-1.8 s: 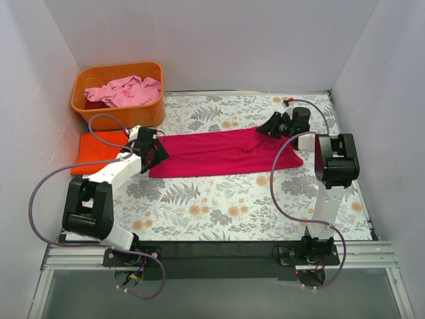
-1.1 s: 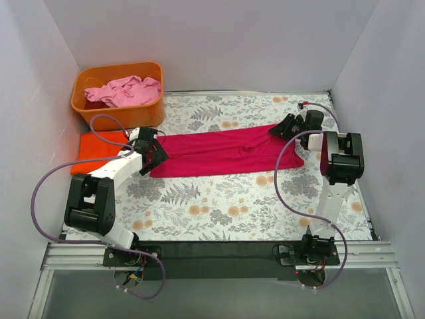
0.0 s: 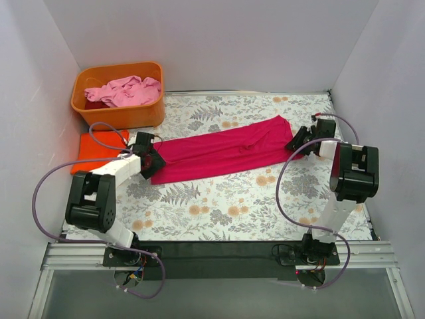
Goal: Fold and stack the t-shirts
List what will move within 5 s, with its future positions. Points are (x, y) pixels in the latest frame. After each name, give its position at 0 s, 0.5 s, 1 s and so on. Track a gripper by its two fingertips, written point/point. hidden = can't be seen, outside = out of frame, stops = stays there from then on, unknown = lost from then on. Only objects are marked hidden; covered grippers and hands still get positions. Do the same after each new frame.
magenta t-shirt: (228, 152) (235, 152) (236, 152) (237, 153) (238, 154) (238, 155) (239, 156) (239, 156) (239, 156) (233, 158) (227, 160)
robot's left gripper: (153, 175)/(163, 168) (161, 201)/(173, 189) (149, 178)/(163, 166) (130, 179)/(145, 168) (125, 179)/(141, 167) (140, 181)/(157, 170) (152, 178)/(168, 172) (156, 176)/(166, 173) (160, 174)/(165, 172) (163, 172)/(165, 172) (138, 176)/(141, 175)
robot's right gripper: (287, 146)/(291, 149) (293, 132)/(302, 134) (225, 147)/(234, 143) (179, 179)/(184, 173) (179, 196)/(183, 188) (179, 196)/(185, 182) (188, 205)/(195, 191) (183, 214)/(190, 201) (181, 213)/(186, 202) (183, 206)/(183, 205) (168, 215)/(168, 214)

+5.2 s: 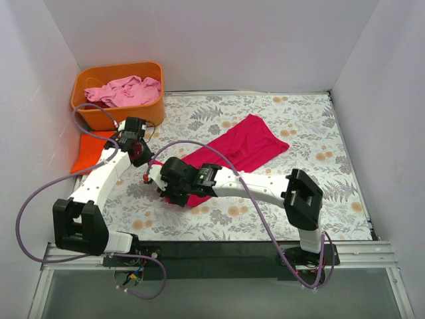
magenta t-shirt: (224, 161) (228, 158) (231, 155) (234, 153) (233, 154) (233, 155) (232, 155) (233, 154) (234, 154) (236, 154) (238, 153)
robot's left gripper: (146, 161)/(148, 160) (185, 143)/(187, 142) (202, 136)/(204, 135) (203, 138)/(213, 133) (183, 132)/(200, 125) (173, 168)/(189, 162) (164, 179)/(180, 172) (160, 182)/(176, 176) (172, 175)/(186, 169) (185, 160)/(196, 155) (178, 170)/(190, 165)
robot's right gripper: (173, 201)/(173, 200) (218, 171)/(219, 170) (233, 166)/(234, 165) (238, 170)/(241, 165) (248, 162)/(255, 156) (224, 150)/(230, 145) (210, 161)/(214, 156) (229, 149)/(234, 145) (224, 141)/(229, 139) (228, 152)/(232, 152) (235, 152)/(238, 152)

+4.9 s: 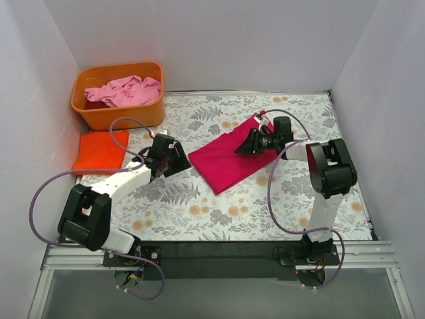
magenta t-shirt: (238, 153) (240, 152) (240, 152) (240, 152) (240, 152) (241, 152) (242, 152) (235, 162) (227, 175) (188, 199) (190, 199)
robot's left gripper: (179, 170)/(190, 165) (172, 176)/(184, 170) (169, 177)/(182, 171) (171, 177)/(186, 170) (183, 164)/(198, 156) (189, 162)/(197, 157) (193, 162)/(196, 160) (193, 162)/(196, 160) (185, 166)/(187, 165) (146, 160)/(149, 158) (175, 159)/(177, 158)
robot's right gripper: (234, 151)/(238, 152) (244, 166)/(247, 166) (214, 185)/(216, 184) (214, 189)/(217, 189) (219, 179)/(227, 174) (219, 188)/(228, 179) (214, 195)/(220, 185) (218, 190)/(224, 182) (209, 198)/(209, 196) (159, 213)/(160, 212) (183, 213)/(184, 212)

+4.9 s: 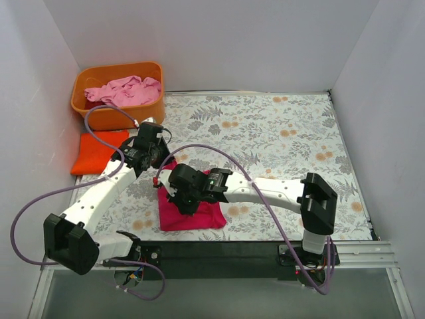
magenta t-shirt: (190, 199) (192, 199) (195, 201) (196, 201) (197, 201) (197, 201) (204, 183) (208, 172) stops
robot's left gripper: (171, 159)/(173, 158) (195, 159)/(197, 158) (206, 167)/(209, 166) (205, 169)/(217, 166) (189, 162)/(203, 157) (171, 193)/(180, 187) (183, 182)/(189, 175) (189, 168)/(196, 160) (184, 177)/(188, 174) (182, 174)/(186, 170) (201, 182)/(204, 180)
robot's right gripper: (181, 213)/(181, 212) (200, 209)/(201, 208) (206, 214)/(207, 213) (210, 216)/(221, 210) (204, 205)/(213, 200) (211, 209)/(219, 207) (214, 179)/(221, 177) (217, 165)/(223, 163) (207, 195)/(211, 194) (220, 179)/(224, 179) (230, 165)/(234, 167)

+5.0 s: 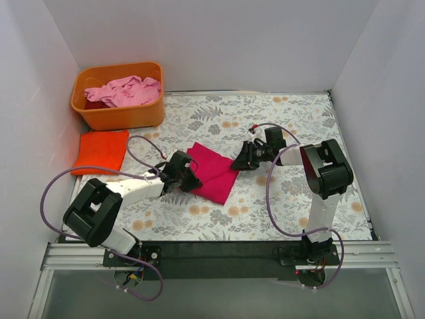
robot's left gripper: (200, 185)/(203, 183) (206, 186)/(210, 181) (195, 177)/(199, 173) (192, 185)/(195, 181) (194, 154)/(198, 150) (187, 158)/(191, 154) (156, 149)/(171, 137) (138, 175)/(155, 162) (135, 181)/(153, 168) (139, 179)/(156, 166) (140, 178)/(157, 165)
robot's right gripper: (230, 166)/(234, 167) (233, 159)/(237, 160) (211, 171)/(214, 170) (212, 185)/(215, 186) (221, 150)/(225, 152) (228, 155)/(232, 157) (210, 154)/(218, 150) (177, 187)/(184, 177) (180, 193)/(186, 183) (194, 196)/(198, 186) (189, 204)/(192, 192)

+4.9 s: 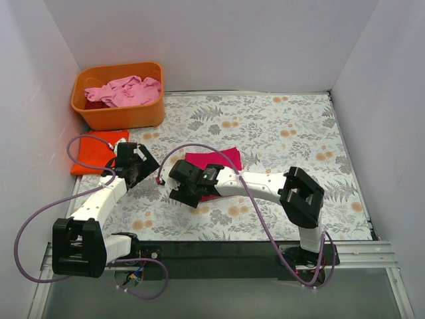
magenta t-shirt: (214, 174) (214, 174) (214, 174) (212, 175) (211, 176) (205, 177) (171, 154) (145, 146) (129, 142) (120, 140) (120, 142)
robot's left gripper: (140, 178)/(157, 165) (141, 178)/(158, 165) (149, 182)/(165, 170) (169, 190)/(182, 174) (191, 187)/(202, 172) (188, 180)/(190, 178) (155, 150)/(158, 149) (129, 137)/(133, 138) (109, 133)/(113, 134) (102, 131)/(105, 131) (97, 138)/(100, 139)
robot's right gripper: (189, 202)/(193, 190) (192, 207)/(195, 196) (193, 197)/(193, 195) (190, 189)/(191, 188) (189, 192)/(189, 190) (186, 199)/(191, 188) (202, 197)/(216, 176) (221, 195)/(236, 174) (222, 190)/(237, 169) stops

